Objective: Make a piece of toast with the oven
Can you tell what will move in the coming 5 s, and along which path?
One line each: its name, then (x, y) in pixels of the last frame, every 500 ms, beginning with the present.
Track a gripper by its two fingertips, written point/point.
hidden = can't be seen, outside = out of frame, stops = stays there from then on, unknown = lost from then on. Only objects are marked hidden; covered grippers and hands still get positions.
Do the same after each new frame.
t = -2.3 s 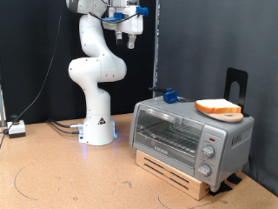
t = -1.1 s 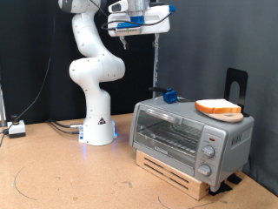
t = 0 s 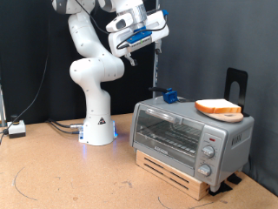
glass oven door with gray handle: (166, 137) (166, 137) (166, 137) (166, 137) (166, 137) (165, 138) (162, 139) (160, 141) (158, 143) (156, 145) (155, 146)
gripper: (136, 64)/(157, 54) (135, 79)/(154, 69) (132, 90)/(152, 80) (132, 99)/(150, 89) (135, 114)/(154, 104) (133, 124)/(153, 115) (124, 131)/(145, 122) (118, 133)/(139, 124) (112, 141)/(134, 133) (109, 146)/(132, 138) (114, 144)/(137, 135)

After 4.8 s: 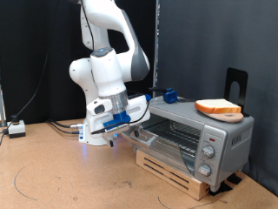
glass oven door with gray handle: (156, 145) (154, 148) (153, 150) (151, 155) (147, 164) (145, 171) stops
gripper: (113, 145)/(136, 136) (112, 145)/(135, 138) (108, 152)/(132, 146) (102, 159)/(126, 154) (94, 170)/(119, 167) (90, 181)/(115, 179) (81, 183)/(106, 179) (82, 174)/(107, 167) (101, 154)/(121, 138) (105, 133)/(123, 116) (122, 120)/(133, 99)

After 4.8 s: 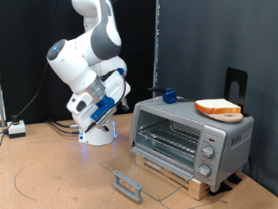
gripper: (108, 129)/(125, 111) (134, 103)/(137, 82) (143, 89)/(137, 71) (148, 68)/(135, 59) (152, 51)/(139, 44) (161, 54)/(147, 51) (163, 62)/(150, 58) (162, 72)/(152, 68) (163, 80)/(153, 76) (168, 87)/(157, 82) (172, 94)/(162, 89)

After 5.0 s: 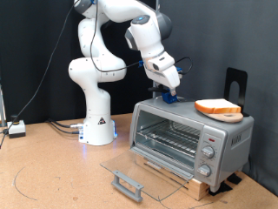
gripper: (172, 94)/(162, 89) (174, 99)/(164, 94) (174, 100)/(166, 95) (173, 99)/(167, 96) (174, 99)/(167, 95) (177, 99)/(165, 95) (177, 98)/(164, 93) (175, 97)/(165, 94) (174, 97)/(166, 94) (172, 96)/(164, 93) (169, 97)/(162, 94)

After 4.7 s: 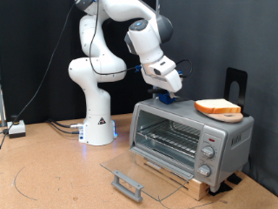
black-handled spatula with blue grip block: (167, 96) (166, 96) (166, 96) (165, 95) (164, 95) (164, 84) (163, 83) (144, 89) (129, 94) (134, 96) (138, 99)
gripper: (171, 96)/(163, 94) (169, 98)/(160, 94) (170, 99)/(158, 93) (168, 99)/(160, 95) (167, 98)/(161, 95) (166, 86)/(160, 84) (162, 86)/(159, 84) (142, 91)/(141, 90) (127, 96)/(127, 95) (138, 98)/(137, 95) (140, 100)/(139, 97)

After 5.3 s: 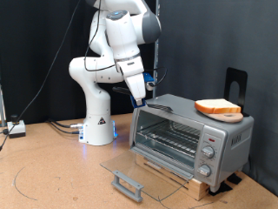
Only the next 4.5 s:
black-handled spatula with blue grip block: (141, 101) (148, 102) (158, 106) (165, 105) (169, 102) (174, 100) (182, 100) (188, 102) (192, 102) (194, 102)
slice of bread: (218, 106) (218, 106) (218, 106) (218, 106) (219, 106) (219, 105) (219, 106) (220, 106) (221, 105) (221, 102)
gripper: (139, 103)/(137, 99) (146, 104)/(143, 100) (155, 108)/(153, 104) (163, 107)/(160, 103) (166, 102)/(163, 99) (172, 103)/(168, 99) (180, 102)/(177, 99) (185, 104)/(181, 101) (192, 106)/(188, 102) (193, 105)/(191, 102)

